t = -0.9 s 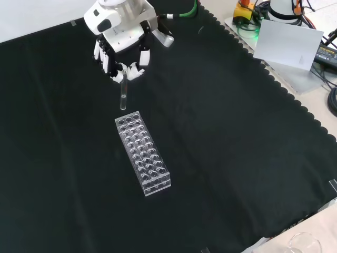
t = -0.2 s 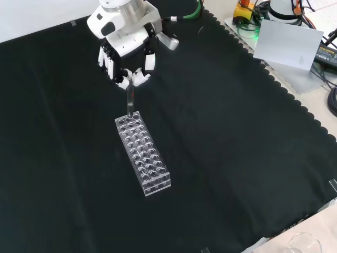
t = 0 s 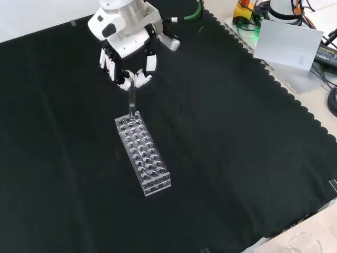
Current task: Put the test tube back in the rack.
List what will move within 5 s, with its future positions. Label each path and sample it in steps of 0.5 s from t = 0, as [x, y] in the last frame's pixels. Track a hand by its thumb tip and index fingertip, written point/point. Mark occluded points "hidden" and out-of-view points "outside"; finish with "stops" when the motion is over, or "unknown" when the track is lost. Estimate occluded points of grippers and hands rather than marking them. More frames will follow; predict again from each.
clear glass test tube: [132, 98] [136, 101] [140, 105] [145, 111] [144, 114] [142, 116] [141, 118] [142, 119] [143, 119] [144, 123] [145, 125]
white five-fingered robot hand: [137, 81]/[127, 84] [141, 83]/[131, 87] [144, 87]/[135, 92] [148, 93]/[140, 98] [147, 97]/[139, 101] [145, 99]/[137, 104] [144, 102]/[136, 106] [145, 102]/[137, 106] [147, 103]/[138, 108] [147, 106]/[139, 112] [149, 109]/[141, 114]

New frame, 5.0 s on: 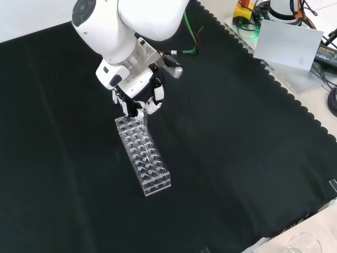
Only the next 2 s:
clear glass test tube: [145, 125] [145, 126] [143, 126] [145, 131] [146, 132]
white five-fingered robot hand: [149, 109]/[141, 114] [148, 109]/[141, 115] [145, 109]/[137, 115] [148, 115]/[140, 120] [151, 115]/[143, 122]

